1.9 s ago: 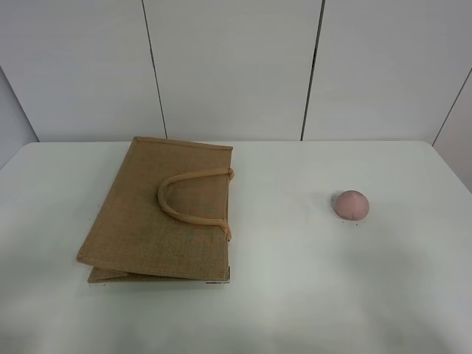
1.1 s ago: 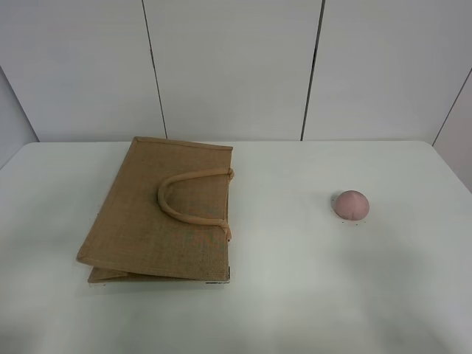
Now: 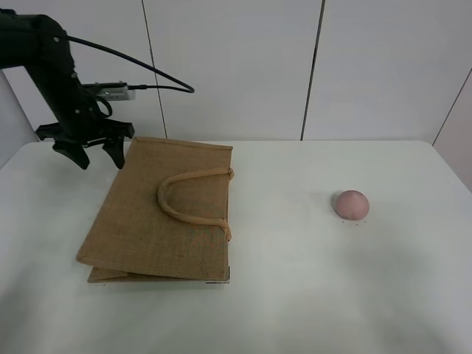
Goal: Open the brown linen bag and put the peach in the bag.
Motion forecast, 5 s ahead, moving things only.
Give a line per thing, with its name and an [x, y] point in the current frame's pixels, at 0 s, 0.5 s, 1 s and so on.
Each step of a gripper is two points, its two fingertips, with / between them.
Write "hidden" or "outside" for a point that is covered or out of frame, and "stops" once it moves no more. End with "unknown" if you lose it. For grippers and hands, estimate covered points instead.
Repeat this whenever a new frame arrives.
brown linen bag: [164, 212] [164, 212] [164, 212] [165, 214] [165, 214] [165, 211] [165, 203] [165, 191] [165, 188] [170, 184] [171, 184]
left gripper: [85, 169]/[120, 168] [122, 182]/[155, 182] [146, 197]/[176, 197] [151, 210]/[174, 210] [158, 204]/[166, 205] [149, 171]/[157, 174] [130, 113]/[139, 116] [128, 61]/[139, 63] [126, 52]/[137, 54] [122, 43]/[133, 45] [122, 43]/[133, 45]
right gripper: outside outside outside outside outside outside outside outside [383, 194]/[441, 192] [358, 184]/[407, 182] [341, 203]/[387, 199]

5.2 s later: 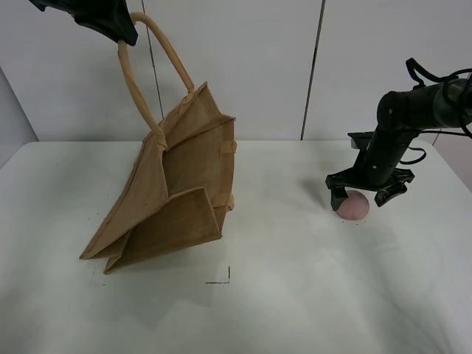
brown linen bag: [171, 184] [171, 184] [171, 184] [173, 183] [176, 180] [178, 179] stops
pink peach: [352, 205] [352, 205] [353, 187] [320, 156] [241, 146] [191, 145] [183, 164] [178, 183] [173, 185] stops
left gripper: [122, 43]/[133, 45] [122, 43]/[133, 45] [123, 43]/[134, 45] [123, 40]/[134, 43] [120, 34]/[131, 37] stops
right gripper: [335, 210]/[379, 206] [339, 207]/[372, 202] [348, 191]/[366, 184] [315, 160]/[330, 152] [232, 147]/[244, 141] [180, 144]/[191, 140] [171, 160]/[184, 157] [193, 173]/[214, 167] [245, 168]/[282, 158] [303, 156]/[346, 149] [362, 147]/[408, 147]

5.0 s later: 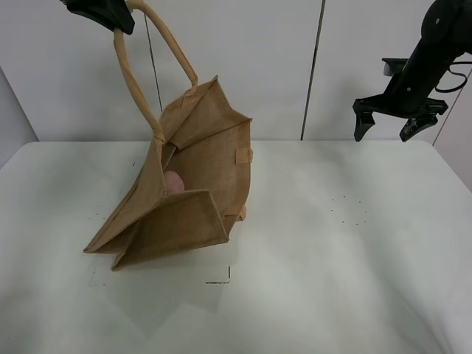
brown linen bag: [181, 181] [181, 181] [181, 181] [184, 188] [189, 197] [193, 205] stops
left gripper: [119, 31]/[130, 34] [119, 31]/[130, 34] [119, 31]/[130, 34] [132, 54]/[142, 57] [149, 85]/[158, 87] [159, 113]/[170, 114] [144, 128]/[163, 129] [129, 142]/[157, 144] [105, 151]/[139, 151] [54, 166]/[93, 165] [0, 192]/[48, 196]
right gripper: [358, 141]/[403, 141] [411, 216]/[457, 215] [459, 291]/[471, 291] outside outside outside outside outside outside outside outside

